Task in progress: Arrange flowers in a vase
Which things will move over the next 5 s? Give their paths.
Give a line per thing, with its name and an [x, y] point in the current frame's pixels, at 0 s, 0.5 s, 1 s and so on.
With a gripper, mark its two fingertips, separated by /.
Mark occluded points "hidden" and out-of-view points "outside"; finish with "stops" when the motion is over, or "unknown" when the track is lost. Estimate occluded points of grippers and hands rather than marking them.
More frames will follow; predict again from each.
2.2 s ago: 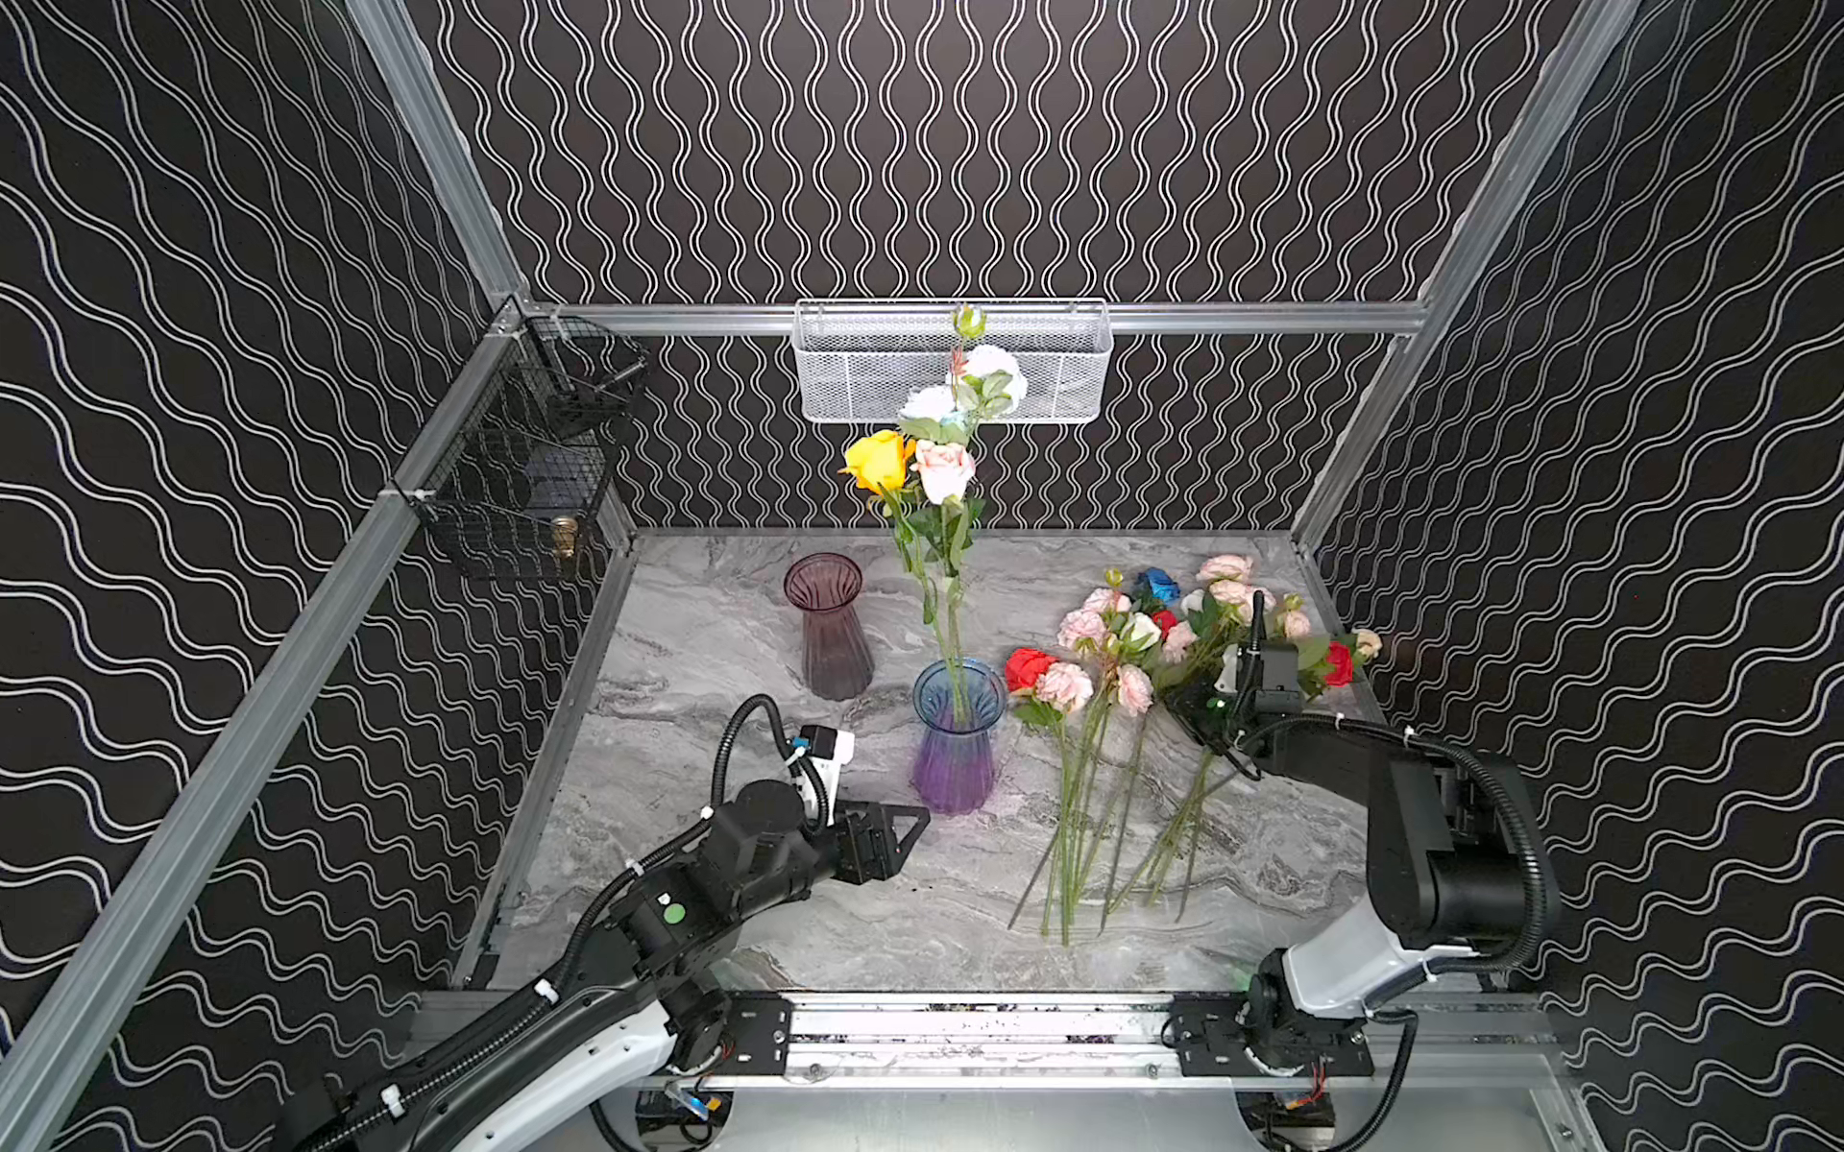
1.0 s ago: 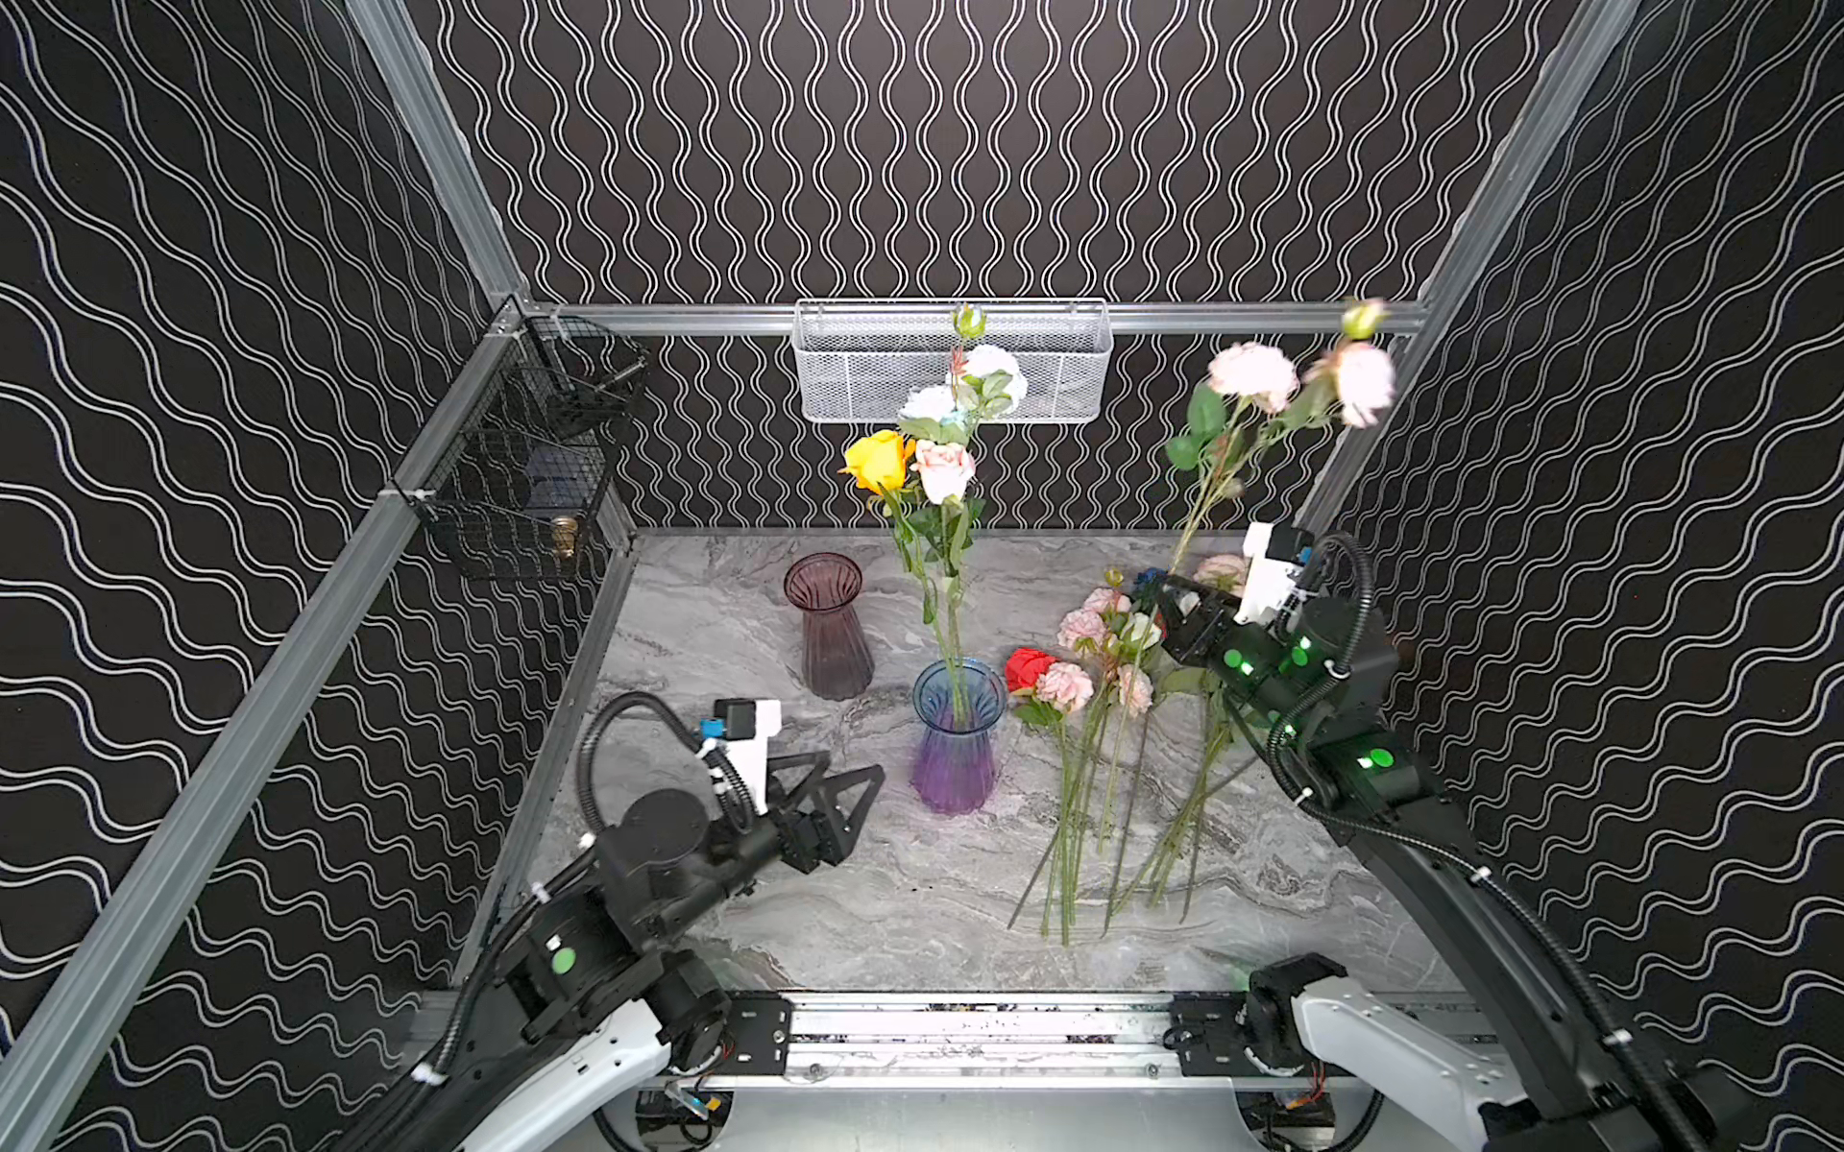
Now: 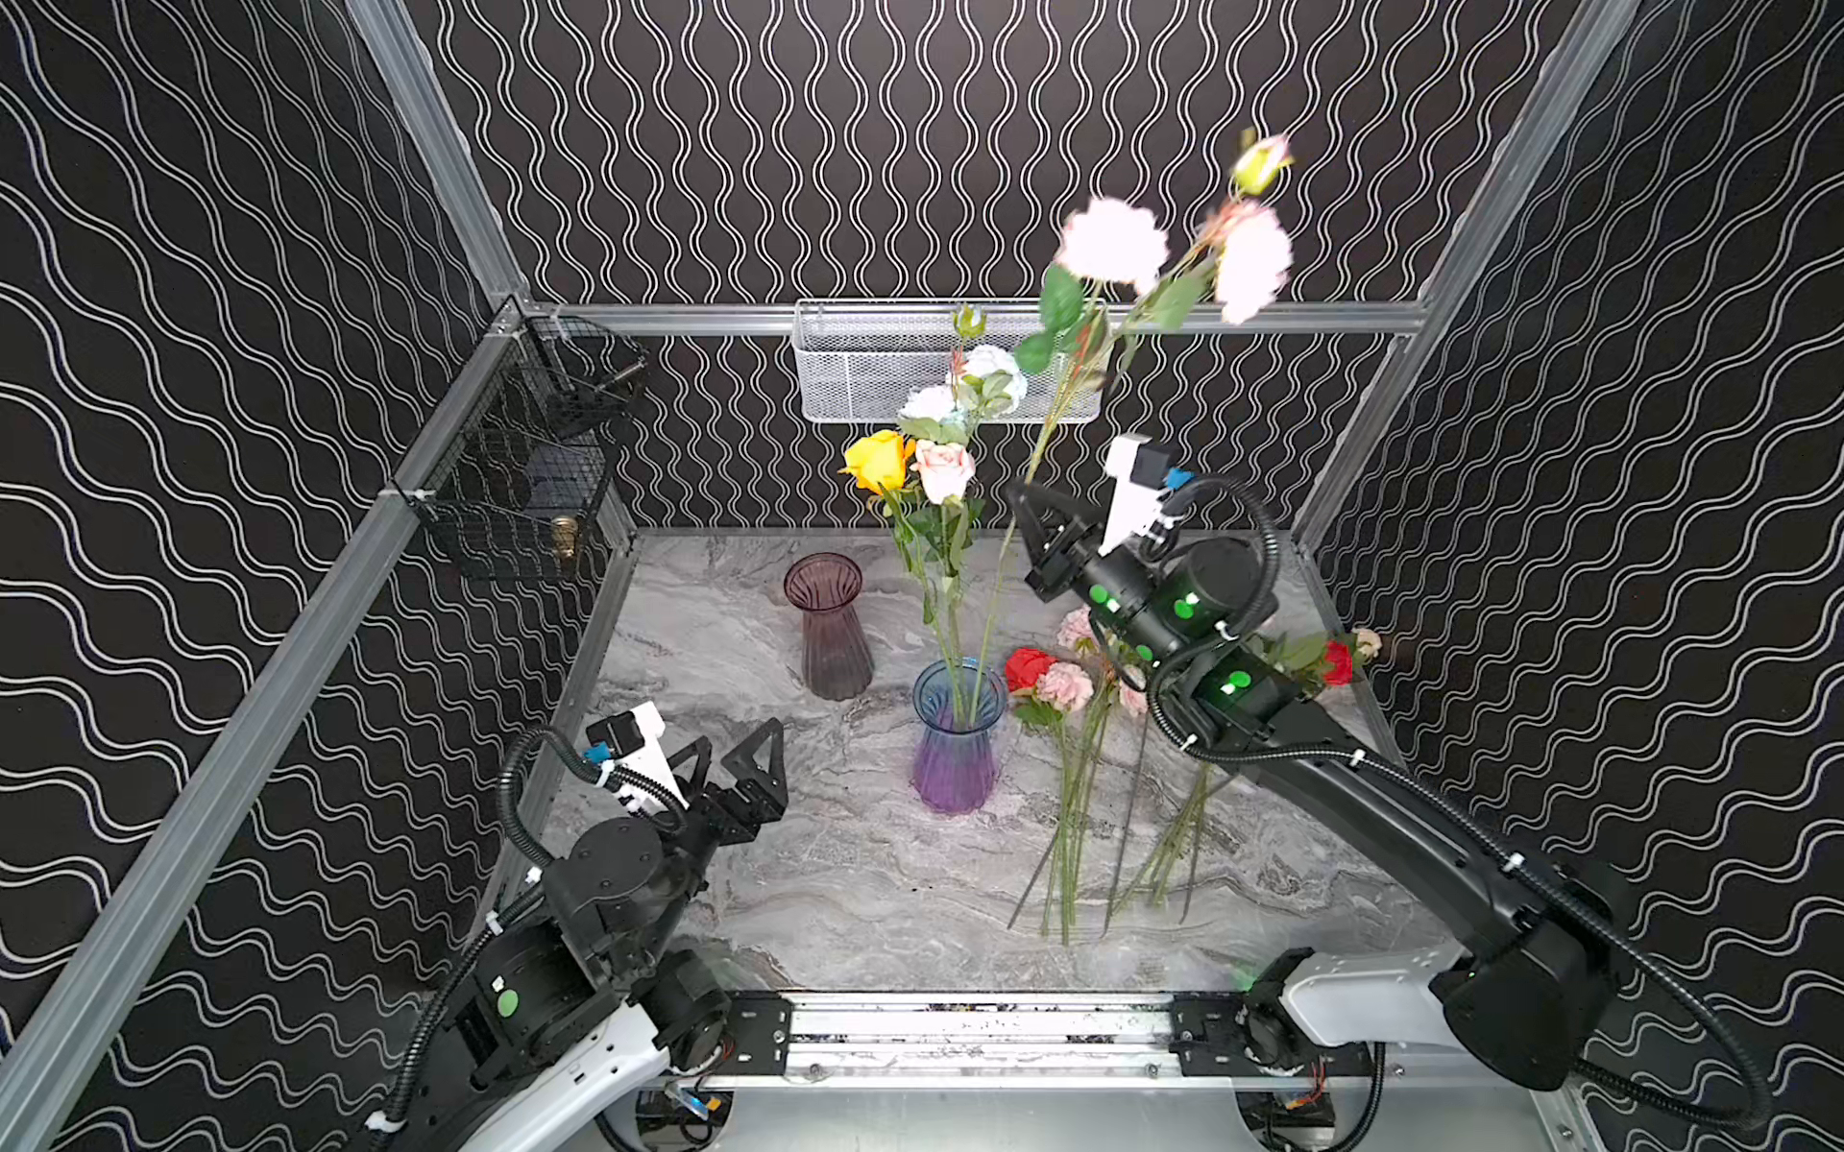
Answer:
pale pink rose spray with bud: [1112, 334] [1044, 449] [1027, 485] [1087, 501] [1103, 504] [1124, 512] [1159, 533] [1144, 527] stops
red rose: [1161, 691] [1161, 691] [1161, 691] [1161, 691] [1161, 691] [1161, 691] [1161, 691] [1162, 689] [1164, 681] [1166, 673] [1225, 608]
robot's left gripper: [710, 740]/[779, 724] [792, 736]/[860, 734] [814, 737]/[880, 738] [816, 740]/[881, 741] [813, 749]/[877, 750] [815, 754]/[880, 755] [823, 754]/[887, 757] [832, 787]/[893, 790] [861, 799]/[914, 804] [848, 813]/[901, 817] [842, 803]/[897, 809]
robot's right gripper: [1012, 484]/[1014, 483] [972, 577]/[978, 576] [957, 606]/[978, 600] [966, 625]/[1000, 615] [956, 624]/[999, 612] [983, 656]/[1029, 640] [1031, 680]/[1071, 667] [1164, 712]/[1165, 712] [1136, 721]/[1155, 731] [1149, 747]/[1151, 748] [1186, 694]/[1187, 695]

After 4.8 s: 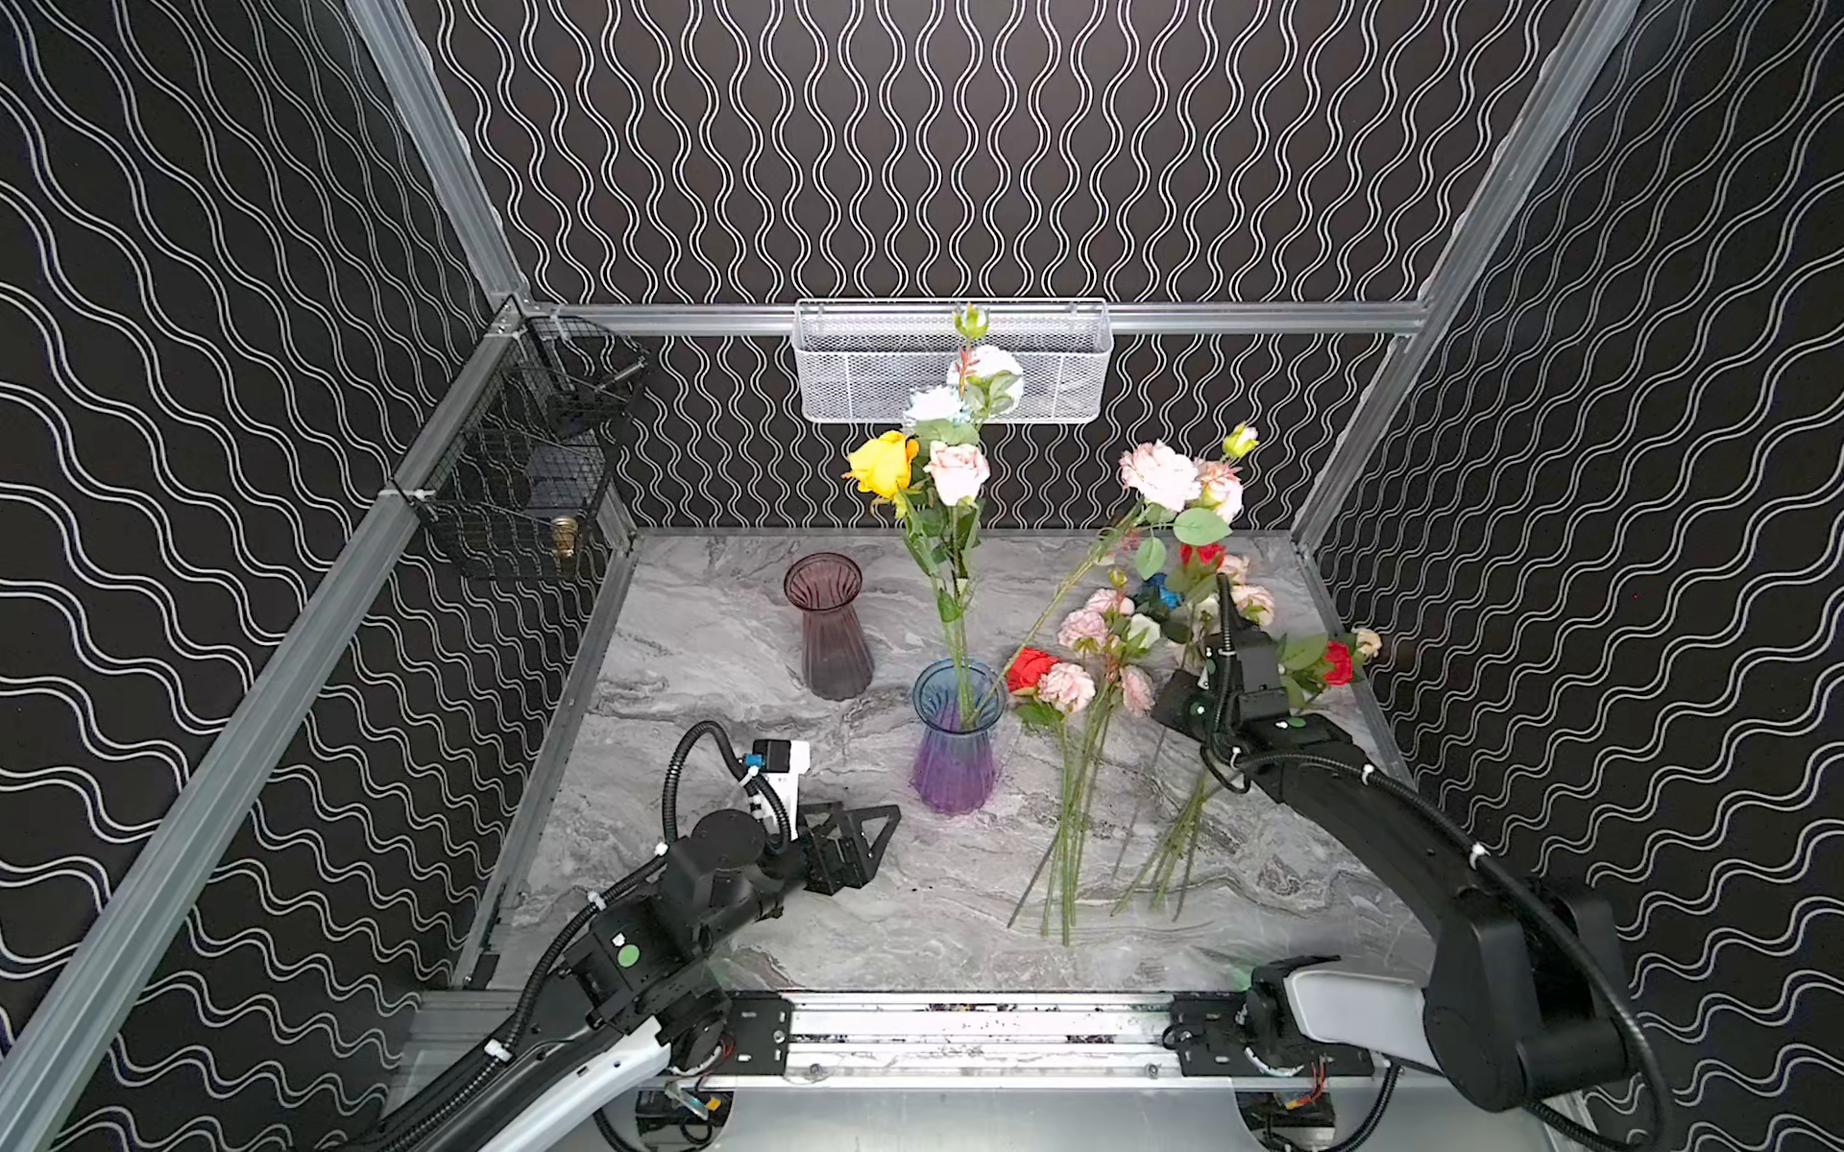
red rose: [1187, 634] [1268, 579] [1349, 532] [1230, 503] [998, 566] [916, 588] [908, 576] [848, 414] [890, 484] [942, 566] [999, 596]
robot's left gripper: [844, 808]/[898, 813] [837, 790]/[892, 801] [859, 753]/[905, 783] [946, 682]/[986, 726] [978, 676]/[1006, 730] [975, 679]/[994, 713] [989, 667]/[992, 671] [935, 487]/[940, 490] [959, 554]/[963, 556] [940, 612]/[961, 621] [882, 651]/[938, 673]
robot's right gripper: [1171, 697]/[1173, 698] [1207, 679]/[1208, 680] [1255, 674]/[1256, 674] [1187, 656]/[1188, 655] [1029, 723]/[1030, 722] [974, 743]/[975, 741] [970, 758]/[991, 718] [1075, 738]/[1120, 701] [1095, 732]/[1147, 705] [1066, 726]/[1124, 702] [1069, 710]/[1130, 690]

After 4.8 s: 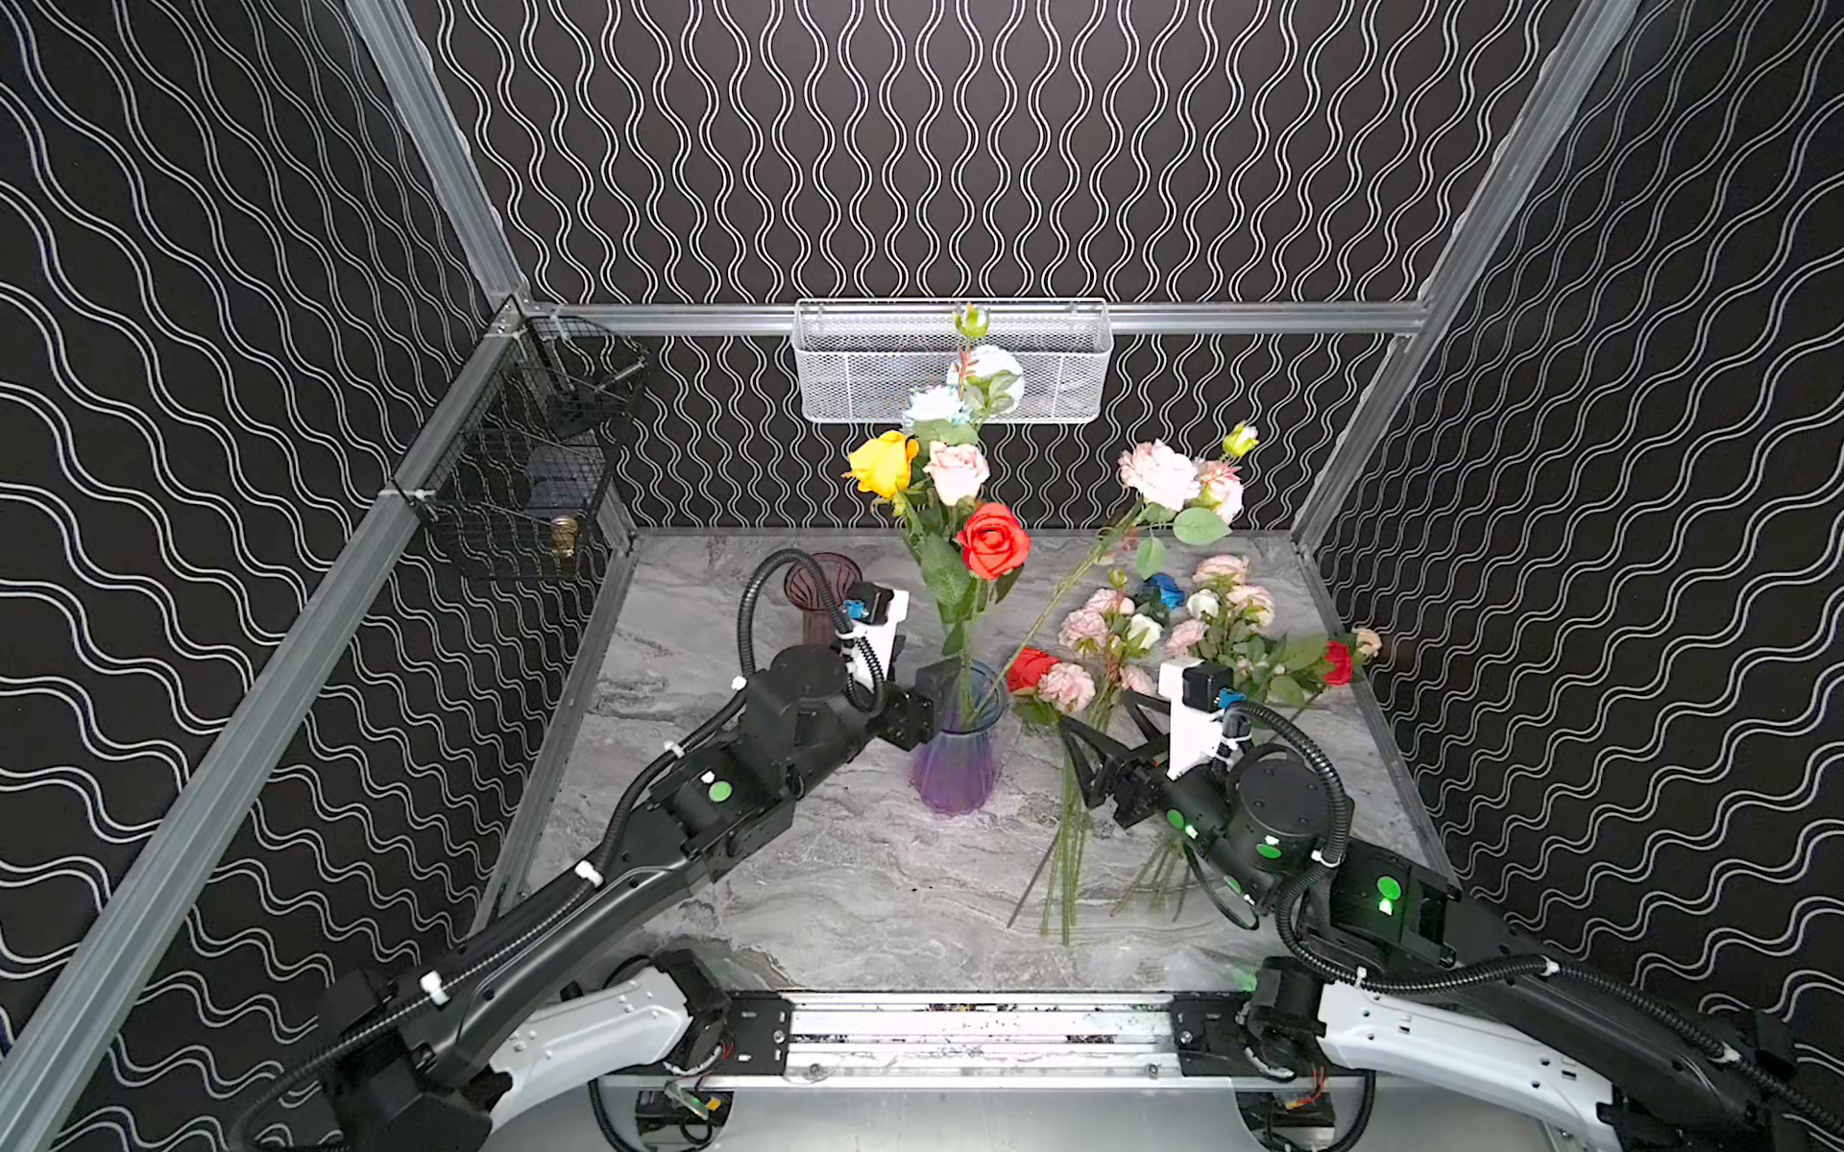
red rose: [977, 596] [1025, 596] [1073, 596] [1089, 596] stops
orange-red rose: [1043, 714] [1043, 714] [1043, 714] [1043, 714] [1043, 714] [1043, 714] [1045, 714] [1051, 712] [1076, 695] [1121, 659] [1166, 624]
robot's left gripper: [904, 639]/[958, 662] [868, 668]/[924, 689] [851, 695]/[905, 714] [803, 746]/[859, 753] [759, 790]/[816, 780] [765, 802]/[817, 789] [773, 817]/[825, 805] [776, 829]/[827, 816] [770, 824]/[821, 810] [761, 814]/[812, 800] [745, 800]/[800, 786]
robot's right gripper: [1063, 720]/[1122, 697] [1067, 701]/[1127, 680] [1074, 709]/[1129, 683] [1088, 733]/[1132, 715] [1181, 706]/[1209, 717] [1144, 696]/[1174, 714] [1069, 742]/[1083, 745] [1060, 760]/[1067, 761] [1073, 737]/[1074, 737] [1063, 711]/[1065, 712] [1127, 704]/[1129, 704]

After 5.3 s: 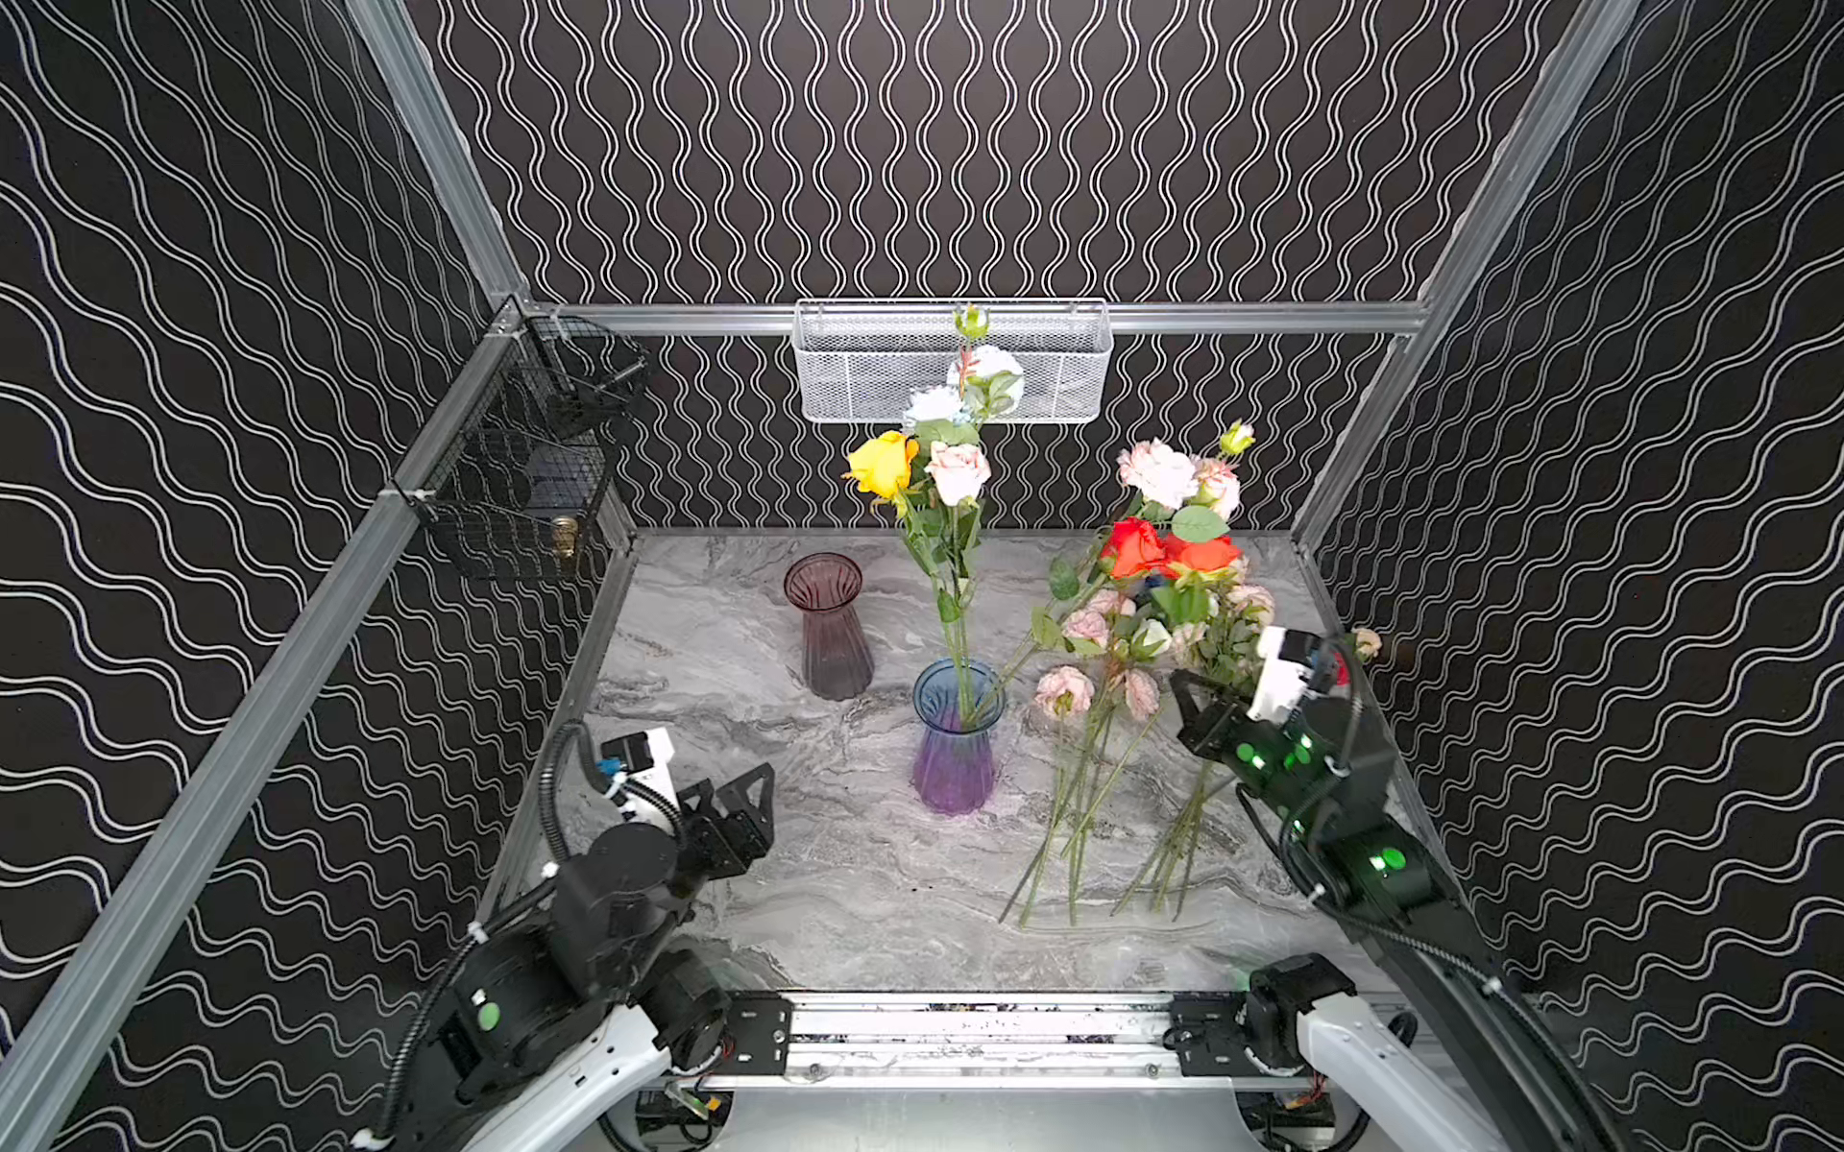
orange-red rose: [1190, 605] [1233, 530] [1276, 456] [1146, 426] [942, 440] [912, 515] [876, 612] [863, 646] stops
robot's left gripper: [713, 784]/[771, 769] [660, 794]/[723, 776] [659, 801]/[722, 783] [665, 806]/[727, 787] [665, 809]/[725, 789] [662, 811]/[721, 790] [666, 811]/[725, 789] [668, 811]/[727, 791] [677, 809]/[737, 789] [763, 812]/[822, 797] [773, 822]/[828, 806]
robot's right gripper: [1174, 676]/[1176, 677] [1250, 646]/[1251, 646] [1263, 600]/[1264, 599] [1069, 526]/[1070, 525] [969, 528]/[971, 527] [945, 586]/[961, 575] [955, 606]/[980, 589] [1012, 634]/[1038, 619] [1137, 694]/[1175, 691] [1131, 720]/[1163, 725] [1095, 729]/[1108, 733]

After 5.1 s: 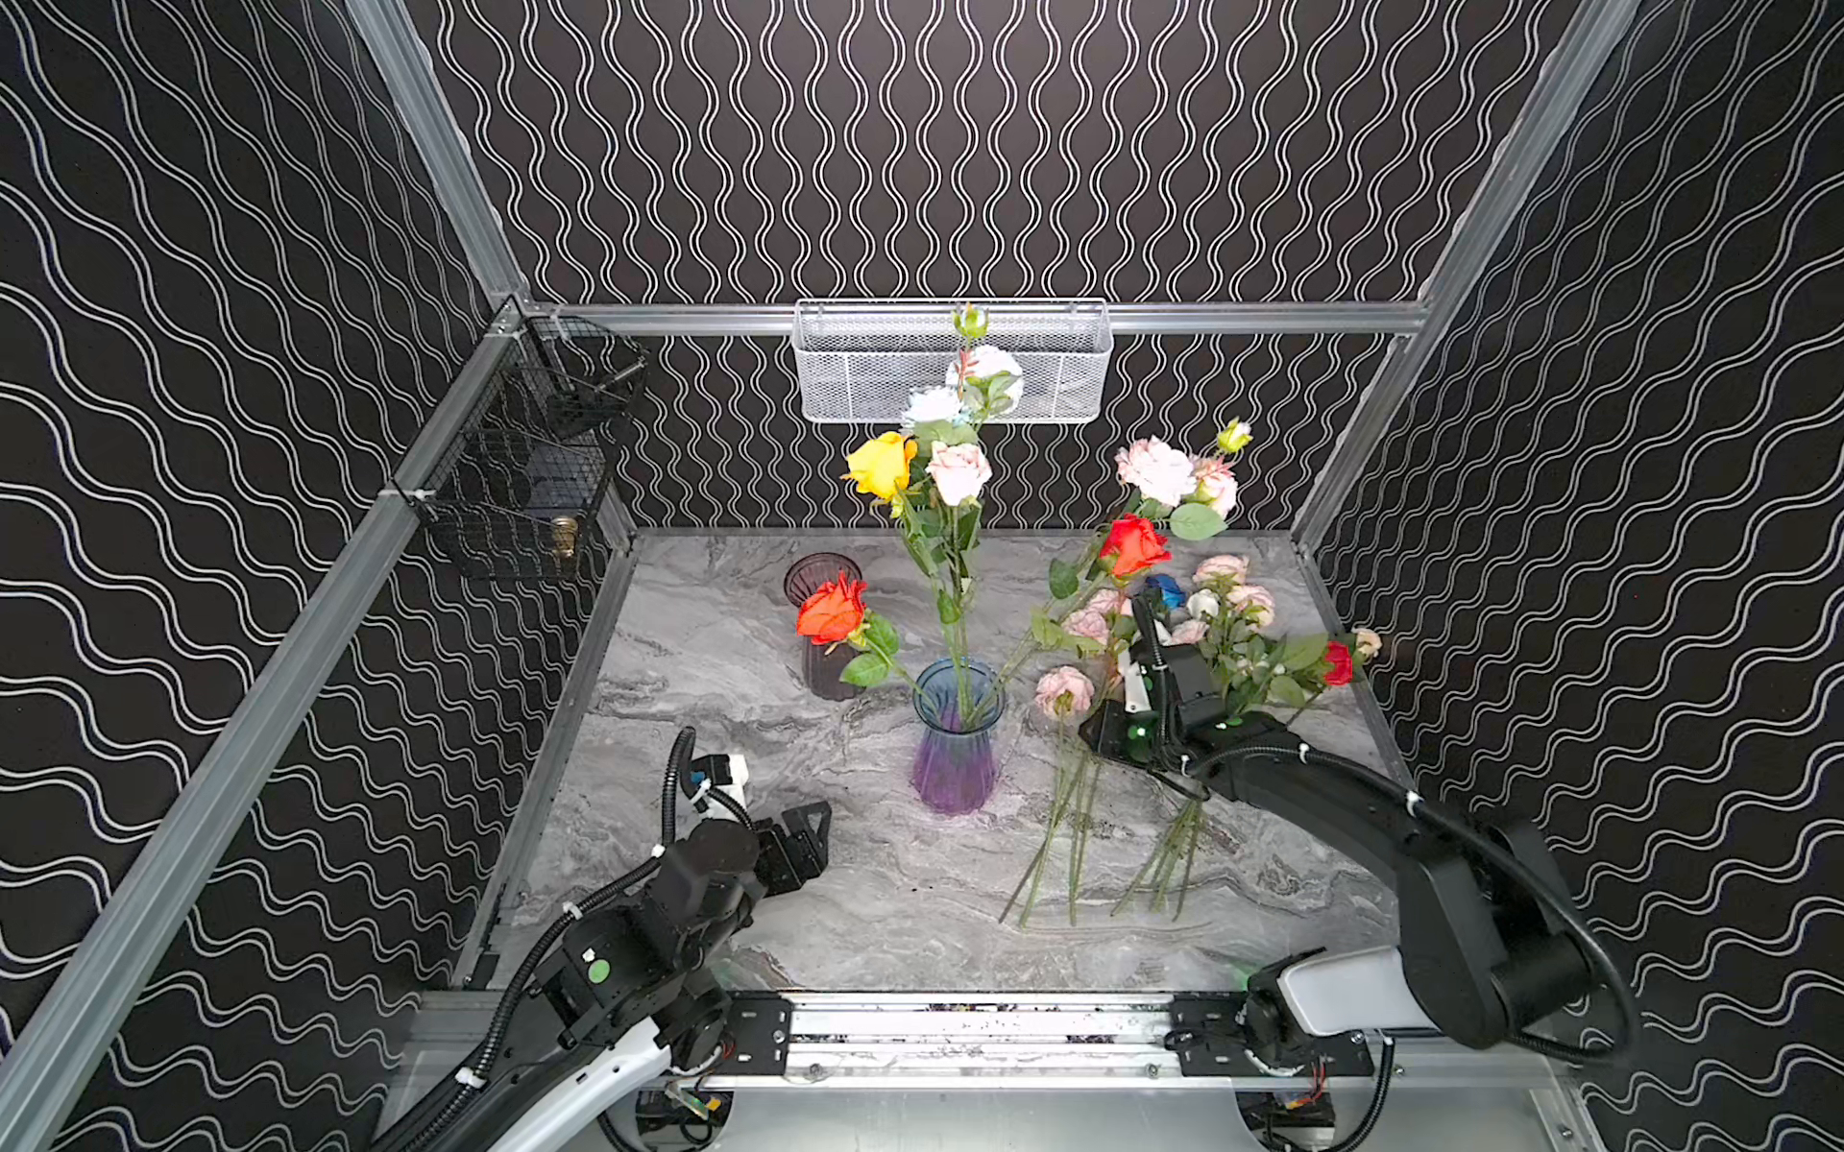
white rose: [1112, 714] [1112, 714] [1106, 714] [1098, 703] [1100, 699] [1109, 723] [1112, 728] [1119, 706] [1152, 662] [1308, 538] [1255, 414]
pink peony stem: [1089, 723] [1089, 723] [1086, 720] [1078, 693] [1077, 681] [1073, 704] stops
robot's left gripper: [773, 823]/[828, 807] [771, 832]/[826, 816] [772, 836]/[827, 819] [765, 827]/[821, 809] [767, 821]/[824, 803] [764, 819]/[820, 801] [768, 820]/[824, 803] [761, 820]/[818, 803] [759, 809]/[816, 792] [717, 792]/[773, 773] [686, 796]/[743, 775]
robot's right gripper: [1081, 731]/[1096, 735] [1061, 752]/[1079, 758] [1052, 754]/[1067, 759] [1064, 721]/[1067, 721] [1062, 719]/[1086, 725] [1091, 733]/[1112, 737] [1092, 760]/[1110, 762] [1099, 740]/[1100, 740] [1140, 722]/[1142, 722] [1241, 649]/[1243, 649] [1135, 587]/[1137, 586]

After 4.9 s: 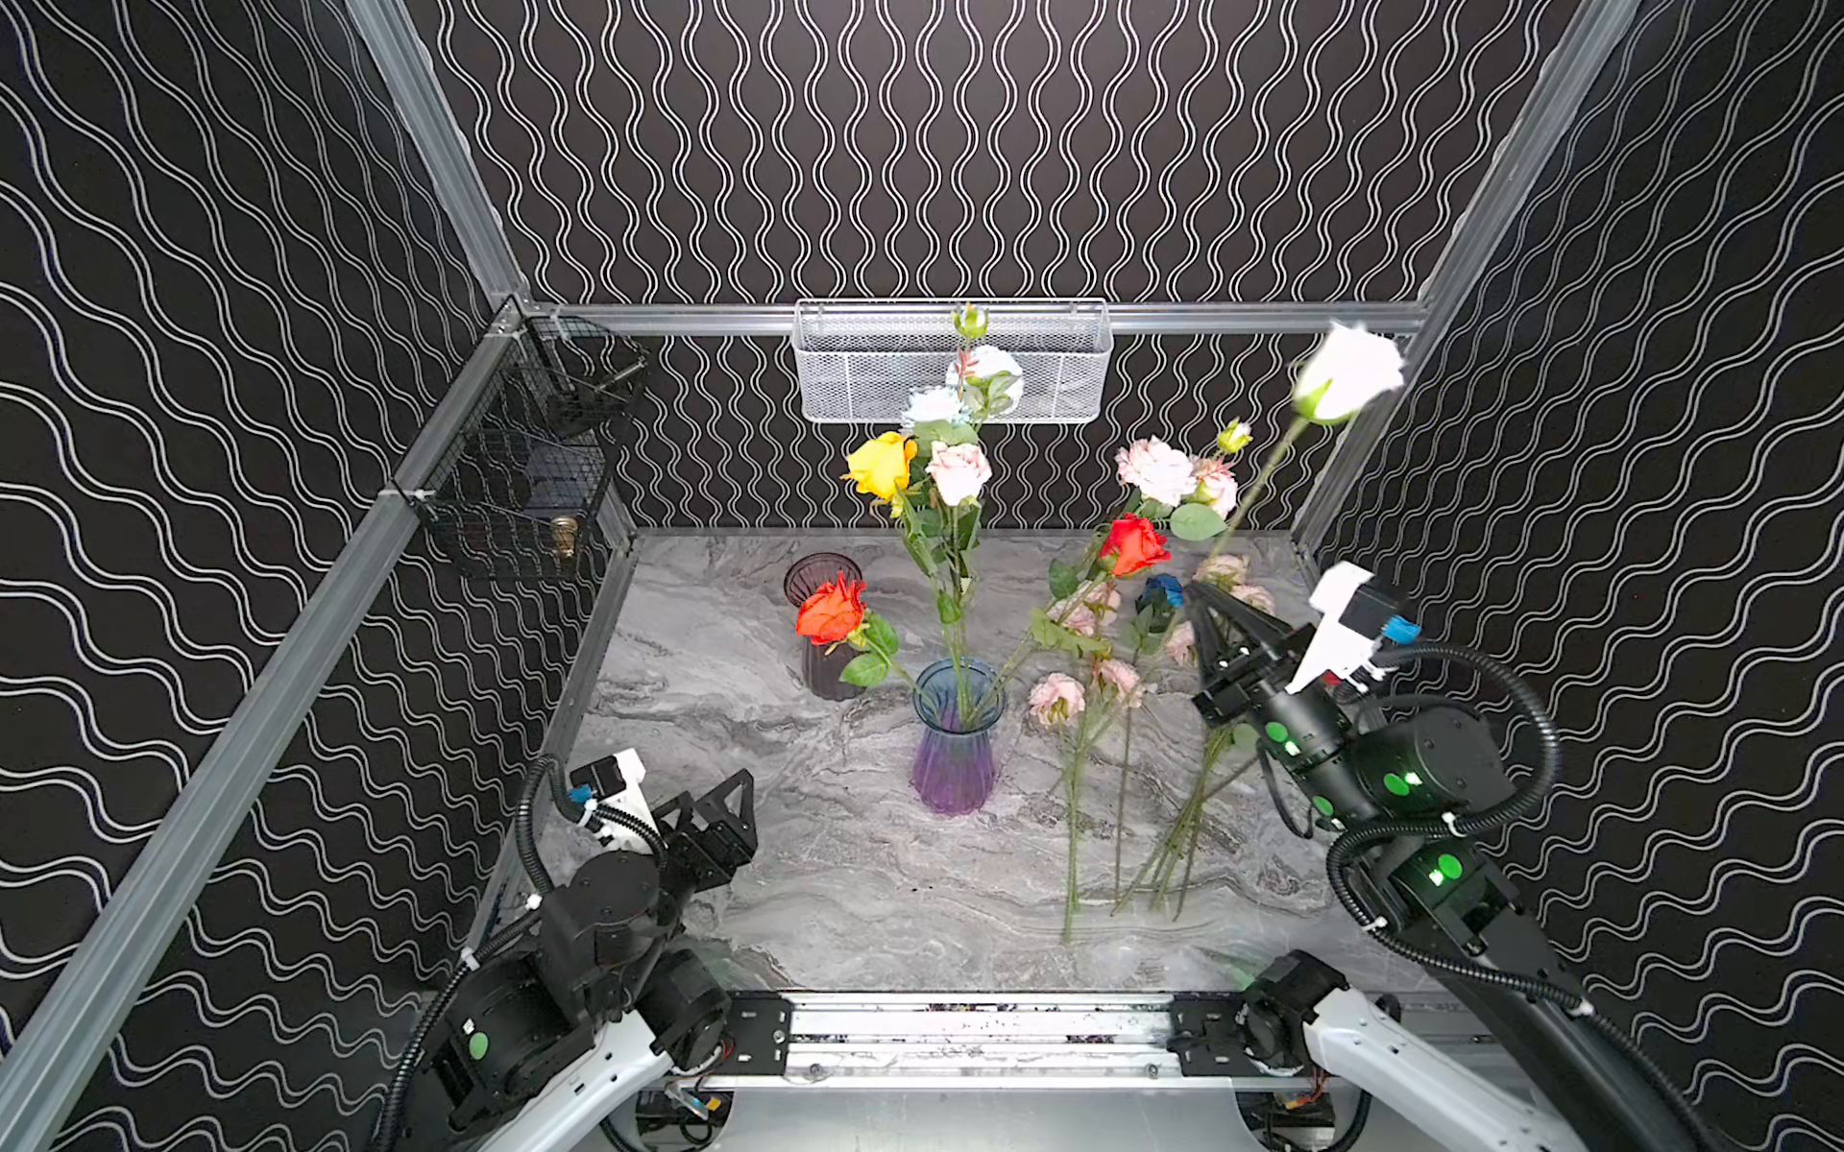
white rose: [1297, 432] [1088, 341] [1005, 403] [960, 507] [935, 569] stops
robot's left gripper: [692, 795]/[749, 775] [673, 802]/[729, 780] [668, 807]/[725, 785] [676, 809]/[733, 787] [679, 811]/[736, 788] [686, 813]/[742, 789] [676, 802]/[733, 778] [635, 814]/[693, 789] stops
robot's right gripper: [1187, 586]/[1188, 585] [1033, 497]/[1035, 496] [971, 541]/[973, 540] [948, 597]/[965, 590] [938, 604]/[976, 586] [1002, 627]/[1037, 615] [1106, 699]/[1141, 700] [1033, 709]/[1071, 714] [1003, 698]/[1040, 707] [986, 690]/[1015, 698] [987, 691]/[1006, 696]

